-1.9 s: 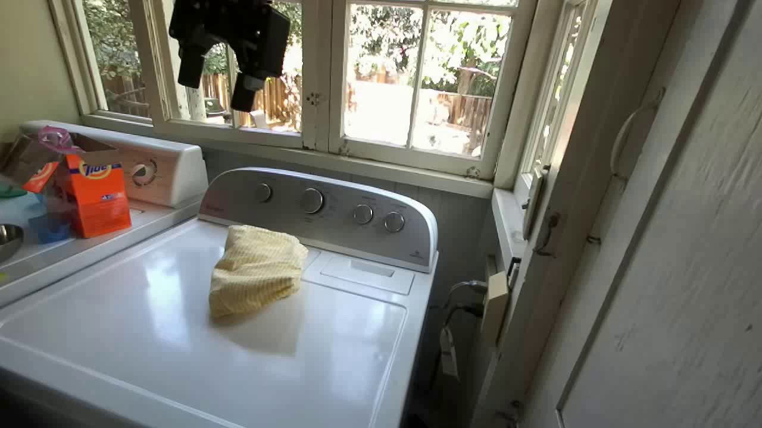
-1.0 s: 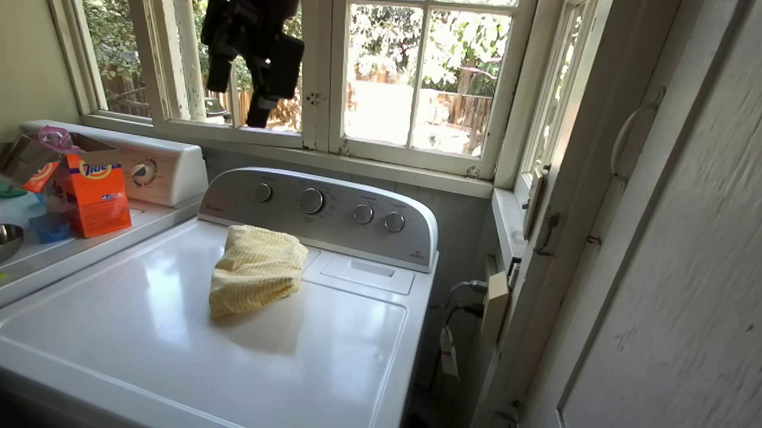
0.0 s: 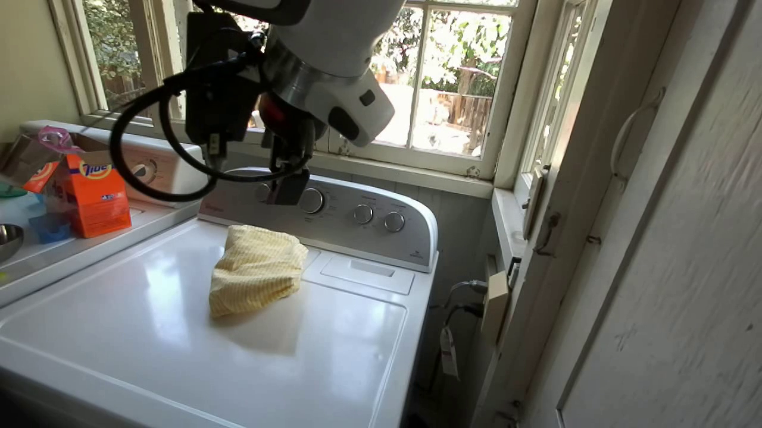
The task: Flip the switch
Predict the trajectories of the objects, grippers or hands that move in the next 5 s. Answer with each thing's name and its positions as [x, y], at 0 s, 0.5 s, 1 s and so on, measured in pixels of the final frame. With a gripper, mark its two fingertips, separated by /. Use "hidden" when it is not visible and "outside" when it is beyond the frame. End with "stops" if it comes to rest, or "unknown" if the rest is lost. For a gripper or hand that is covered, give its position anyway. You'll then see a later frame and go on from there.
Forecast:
gripper: [275, 200]/[268, 148] [310, 202]/[312, 152] [345, 199]/[361, 151] [373, 188]/[394, 139] [401, 176]/[419, 123] [441, 179]/[453, 125] [433, 204]/[443, 154] [451, 196]/[461, 146] [487, 208]/[497, 154] [487, 207]/[498, 154] [457, 195]/[465, 146]

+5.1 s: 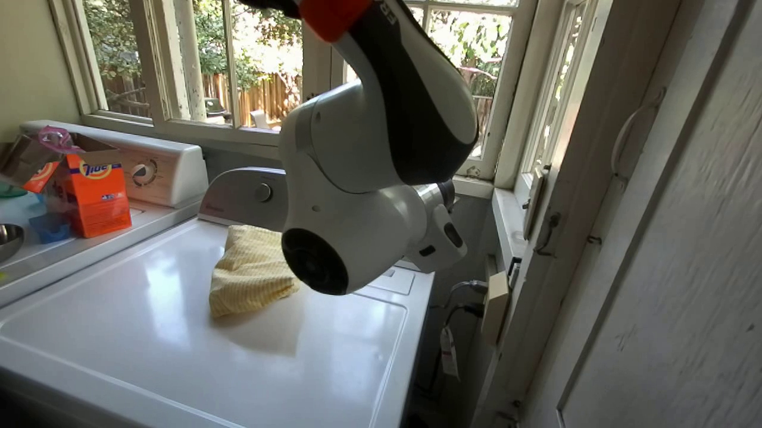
gripper: [455, 195]/[462, 146] [462, 193]/[467, 146] [491, 195]/[493, 147] [486, 200]/[484, 154] [503, 196]/[498, 152] [506, 205]/[499, 161] [517, 208]/[509, 162] [515, 205]/[507, 163] [516, 198]/[509, 158] [504, 206]/[497, 165] [518, 208]/[510, 166]

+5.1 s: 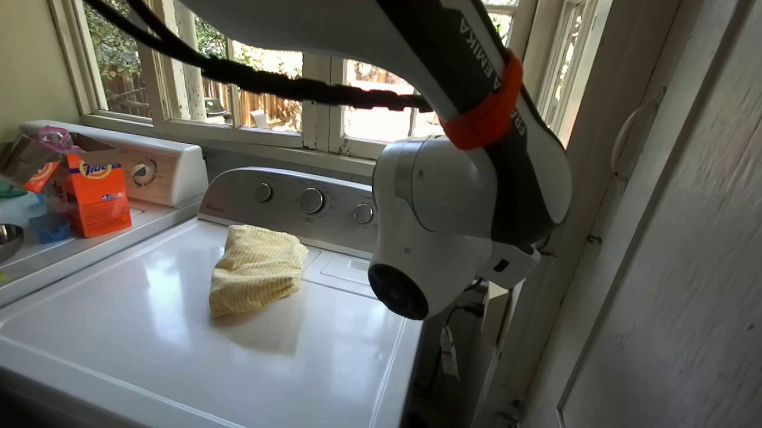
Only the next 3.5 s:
gripper: [519, 208]/[511, 166] [520, 205]/[514, 170] [519, 202]/[518, 196] [518, 201]/[519, 195] [513, 169]/[515, 163] [469, 176]/[481, 143] [475, 177]/[481, 125] [524, 160]/[508, 101]

